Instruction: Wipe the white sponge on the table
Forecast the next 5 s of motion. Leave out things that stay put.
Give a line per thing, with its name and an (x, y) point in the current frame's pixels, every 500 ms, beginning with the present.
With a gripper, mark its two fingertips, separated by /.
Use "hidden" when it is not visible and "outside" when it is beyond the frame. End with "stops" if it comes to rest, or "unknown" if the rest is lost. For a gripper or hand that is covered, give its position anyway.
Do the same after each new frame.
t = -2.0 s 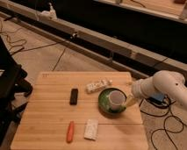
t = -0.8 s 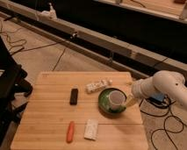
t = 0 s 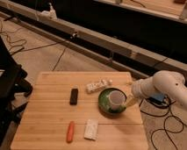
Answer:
robot's right gripper: (124, 105)/(126, 85) (123, 104)/(125, 84) (115, 107)/(110, 88) (105, 114)/(95, 97) (102, 117)/(90, 102) (103, 119)/(89, 106) (100, 122)/(84, 110) (97, 128)/(80, 117) (97, 130)/(80, 119) (99, 130)/(81, 119) (100, 133)/(82, 122)

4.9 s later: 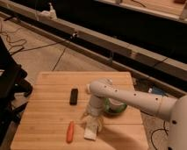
white sponge: (91, 130) (91, 130) (91, 130) (92, 132) (97, 132) (100, 129) (97, 126) (93, 126) (96, 132) (99, 136) (97, 132)
robot's right gripper: (100, 132)/(82, 121) (98, 134)/(84, 125) (93, 132)/(89, 130) (92, 132)/(91, 131) (97, 132)/(96, 131) (100, 127)/(99, 126) (97, 125)/(96, 124) (92, 125)/(91, 124) (91, 132)/(90, 131) (100, 134)/(99, 133) (102, 127)/(101, 126)

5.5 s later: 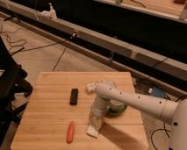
white sponge: (95, 128) (94, 133) (104, 138) (105, 130) (97, 124) (87, 127) (86, 136) (95, 136) (95, 130) (95, 129) (95, 135)
robot's right gripper: (93, 126)/(92, 125) (93, 131)/(92, 131) (103, 135)/(102, 134) (104, 127)/(103, 126) (96, 123)/(95, 122) (86, 126)/(85, 125) (85, 135)/(84, 134) (97, 133)/(96, 132) (98, 126)/(97, 125) (89, 126)/(88, 125) (89, 133)/(88, 132)

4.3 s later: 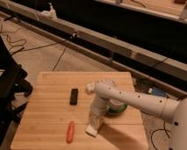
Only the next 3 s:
white sponge: (94, 127) (95, 133) (96, 138) (99, 132) (98, 124) (90, 125) (90, 135)
robot's right gripper: (93, 125)/(92, 124) (87, 129)/(86, 128) (95, 136)/(94, 135) (103, 128)/(102, 127) (97, 122)/(96, 121) (89, 123)/(88, 122) (89, 133)/(88, 132)

